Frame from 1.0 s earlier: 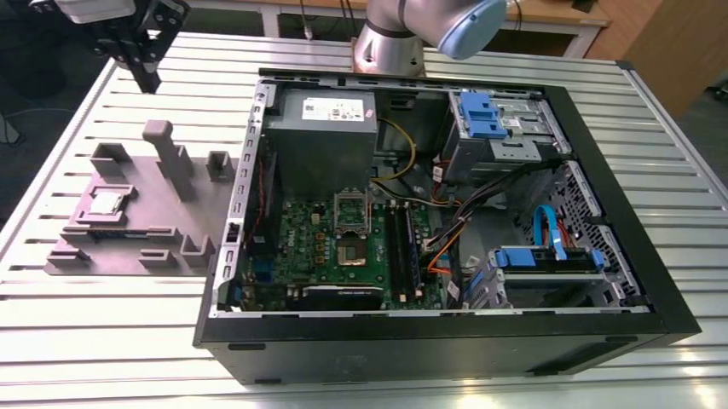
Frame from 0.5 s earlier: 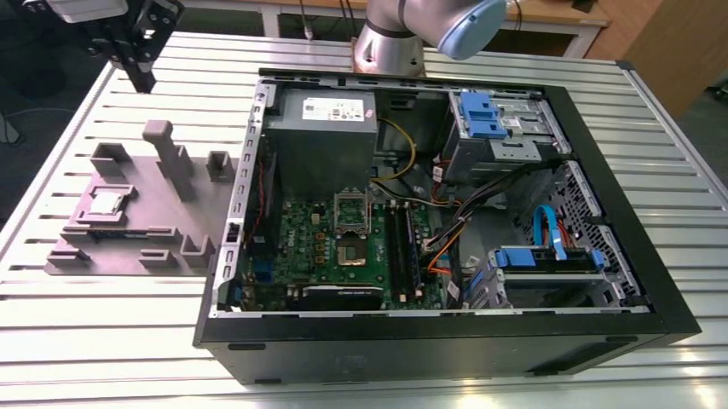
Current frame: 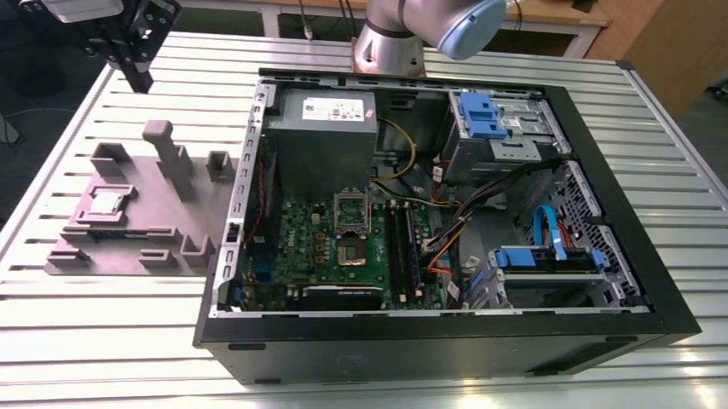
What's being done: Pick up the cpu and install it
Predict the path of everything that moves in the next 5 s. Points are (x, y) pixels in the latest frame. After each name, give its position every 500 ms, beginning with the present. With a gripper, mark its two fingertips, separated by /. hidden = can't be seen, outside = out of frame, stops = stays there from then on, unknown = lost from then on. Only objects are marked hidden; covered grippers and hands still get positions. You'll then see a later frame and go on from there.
gripper: (147, 95)/(147, 95) (145, 95)/(145, 95) (141, 95)/(141, 95) (140, 95)/(140, 95) (139, 95)/(139, 95) (135, 95)/(134, 95) (134, 95)/(134, 95) (134, 95)/(134, 95) (120, 94)/(120, 94) stops

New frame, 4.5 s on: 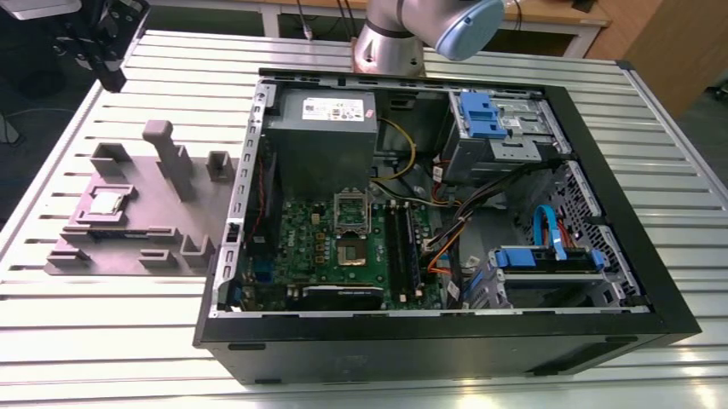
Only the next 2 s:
gripper: (120, 94)/(119, 94) (118, 94)/(118, 94) (112, 95)/(112, 95) (103, 94)/(103, 94) (90, 95)/(90, 95)

